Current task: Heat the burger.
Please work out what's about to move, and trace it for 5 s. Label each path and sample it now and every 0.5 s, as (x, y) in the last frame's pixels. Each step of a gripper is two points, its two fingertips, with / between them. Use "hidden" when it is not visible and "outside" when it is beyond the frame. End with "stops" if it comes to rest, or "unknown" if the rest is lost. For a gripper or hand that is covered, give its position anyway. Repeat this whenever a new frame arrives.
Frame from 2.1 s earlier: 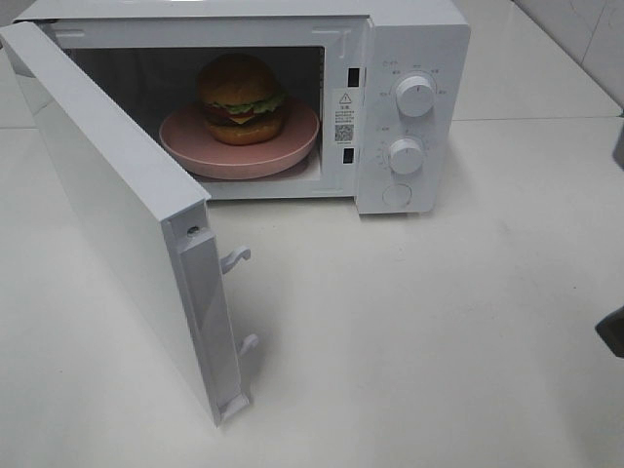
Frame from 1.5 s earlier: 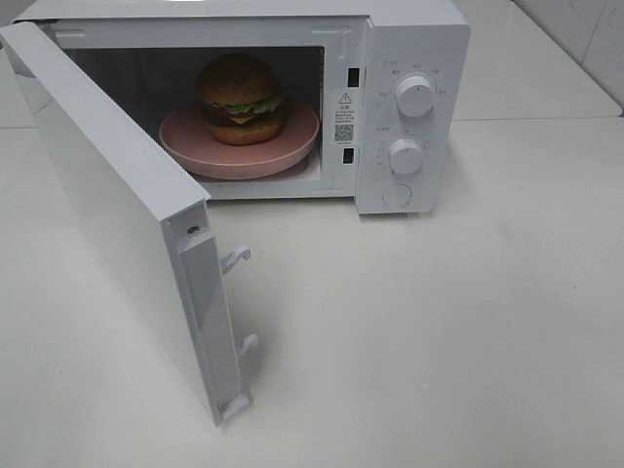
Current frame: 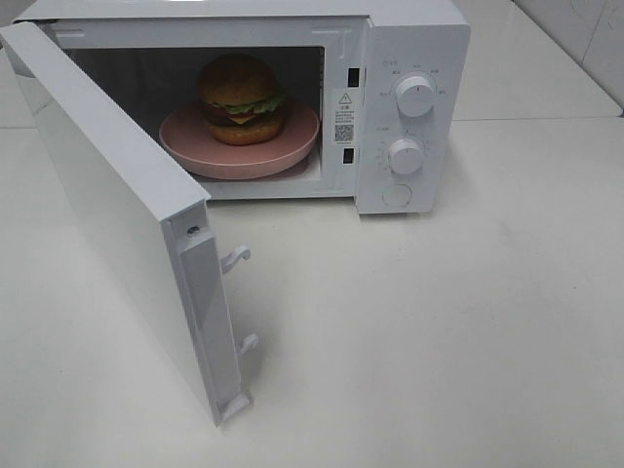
white microwave door: (125, 220) (125, 220) (125, 220) (125, 220) (125, 220) (125, 220) (125, 220) (125, 220) (125, 220) (126, 219) (144, 202)
left gripper: outside outside outside outside outside outside outside outside outside (14, 164)/(17, 170) (84, 161)/(89, 167)

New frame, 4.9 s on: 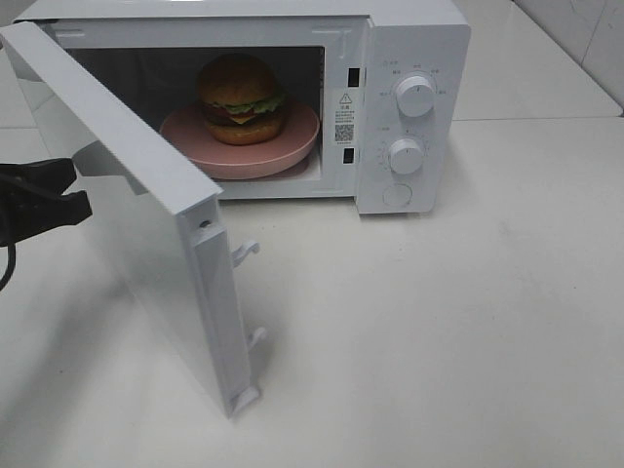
white microwave door: (133, 215) (187, 146) (192, 125) (192, 123) stops
left gripper: (69, 165)/(74, 171) (145, 146)/(151, 151) (233, 114)/(239, 119) (268, 92)/(274, 97) (300, 90)/(306, 93) (315, 95)/(321, 99) (317, 128)/(323, 134) (186, 219)/(192, 225) outside outside outside

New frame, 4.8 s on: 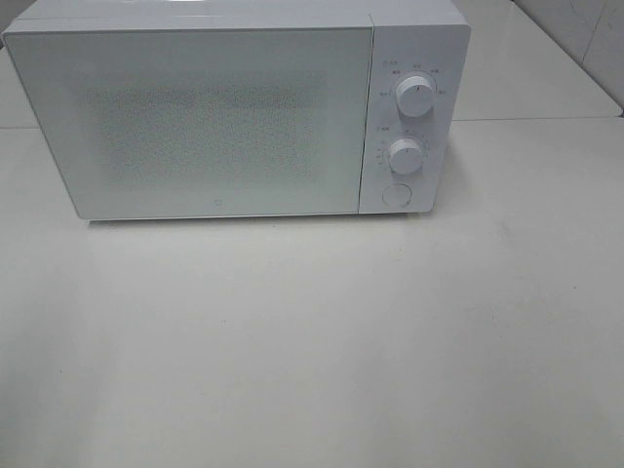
right gripper: outside outside outside outside outside outside outside outside (600, 100)/(605, 94) (549, 137)/(555, 130) (524, 150)/(545, 145)

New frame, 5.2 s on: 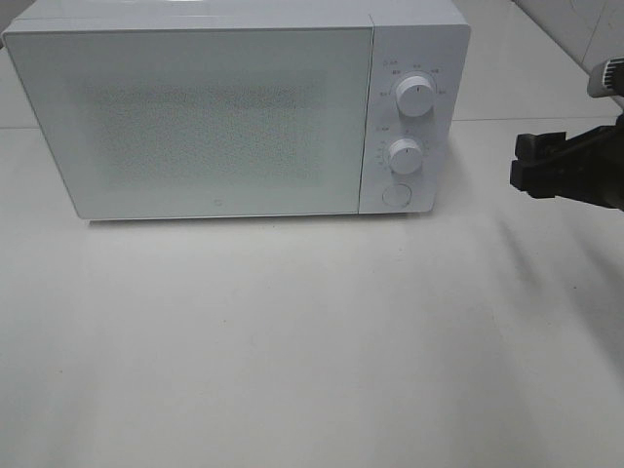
right gripper: (519, 148)/(549, 144) (484, 156)/(528, 154) (448, 163)/(507, 163) (414, 167)/(483, 169) (384, 159)/(451, 160) (372, 149)/(437, 151) (371, 150)/(430, 152) (384, 154)/(423, 156) (389, 148)/(420, 161) (393, 142)/(418, 167) (401, 139)/(409, 172)

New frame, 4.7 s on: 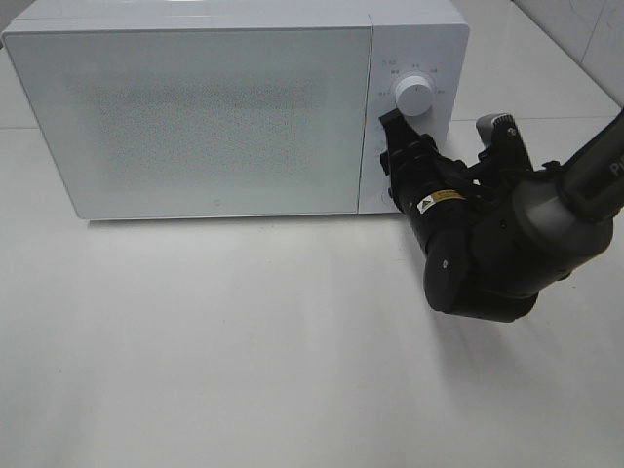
right gripper: (400, 139)/(411, 172) (403, 139)/(406, 172) (405, 139)/(403, 173) (405, 139)/(403, 173) (392, 131)/(391, 186) (379, 123)/(381, 200) (392, 136)/(407, 200) (399, 153)/(414, 168) (396, 199)/(403, 190) outside outside

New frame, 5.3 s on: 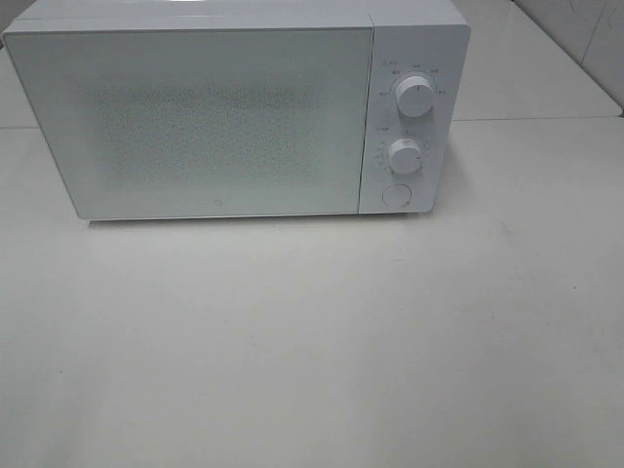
right gripper: outside outside outside outside outside outside outside (575, 125)/(581, 131) (543, 144)/(545, 150) (507, 169)/(507, 176) (488, 195)/(490, 202)

